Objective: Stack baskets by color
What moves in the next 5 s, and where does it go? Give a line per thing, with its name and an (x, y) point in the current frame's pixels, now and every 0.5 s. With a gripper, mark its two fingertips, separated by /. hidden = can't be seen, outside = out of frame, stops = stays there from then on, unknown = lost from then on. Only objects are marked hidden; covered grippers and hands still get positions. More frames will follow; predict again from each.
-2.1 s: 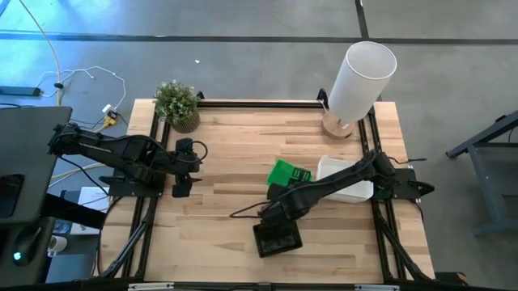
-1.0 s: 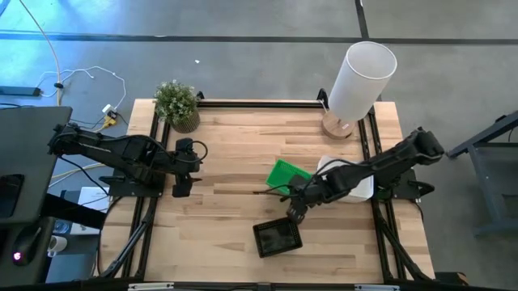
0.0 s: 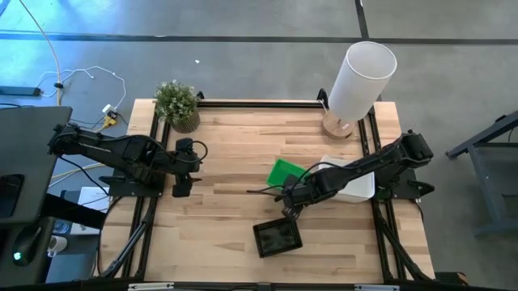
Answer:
green plastic basket: (288, 175) (291, 172) (291, 171) (291, 171) (291, 171) (291, 171) (278, 170) (273, 169) stops
white plastic basket: (346, 179) (346, 179) (346, 179) (346, 179) (348, 179) (348, 180) (337, 181) stops
black plastic basket: (278, 237) (278, 237) (278, 237) (278, 237) (278, 237) (278, 237) (278, 237) (278, 237) (276, 234) (275, 229) (273, 224)
robot's left gripper: (202, 164)/(201, 179) (202, 164)/(201, 179) (203, 164)/(204, 179) (212, 183)/(213, 197) (212, 197)/(212, 211) (213, 196)/(213, 210) (214, 192)/(214, 206) (214, 191)/(214, 206) (212, 189)/(211, 204) (210, 186)/(209, 201) (209, 184)/(208, 200)
robot's right gripper: (289, 205)/(294, 198) (294, 196)/(299, 190) (285, 203)/(289, 195) (290, 221)/(294, 213) (279, 241)/(282, 232) (276, 240)/(279, 231) (277, 235)/(279, 227) (274, 235)/(277, 227) (270, 234)/(273, 226) (264, 228)/(268, 221) (256, 226)/(260, 219)

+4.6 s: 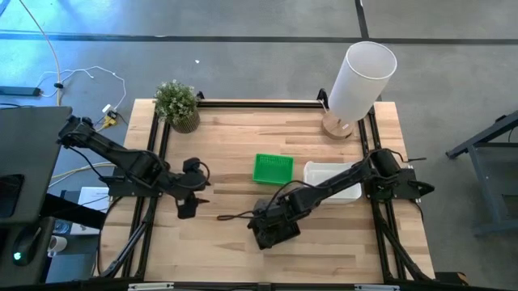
black plastic basket: (275, 228) (272, 223) (270, 220) stops
robot's left gripper: (210, 186)/(209, 201) (208, 184)/(207, 199) (207, 184)/(206, 199) (207, 182)/(205, 197) (205, 167)/(205, 183) (204, 168)/(204, 182) (204, 178)/(201, 192) (206, 184)/(202, 197) (206, 186)/(201, 200) (207, 180)/(203, 195) (207, 180)/(203, 195)
robot's right gripper: (261, 231)/(264, 224) (256, 221)/(260, 214) (256, 214)/(261, 207) (267, 194)/(271, 186) (286, 169)/(289, 161) (309, 160)/(314, 152) (311, 169)/(313, 161) (329, 173)/(327, 164) (335, 175)/(333, 166) (328, 177)/(326, 168) (326, 174)/(325, 166)

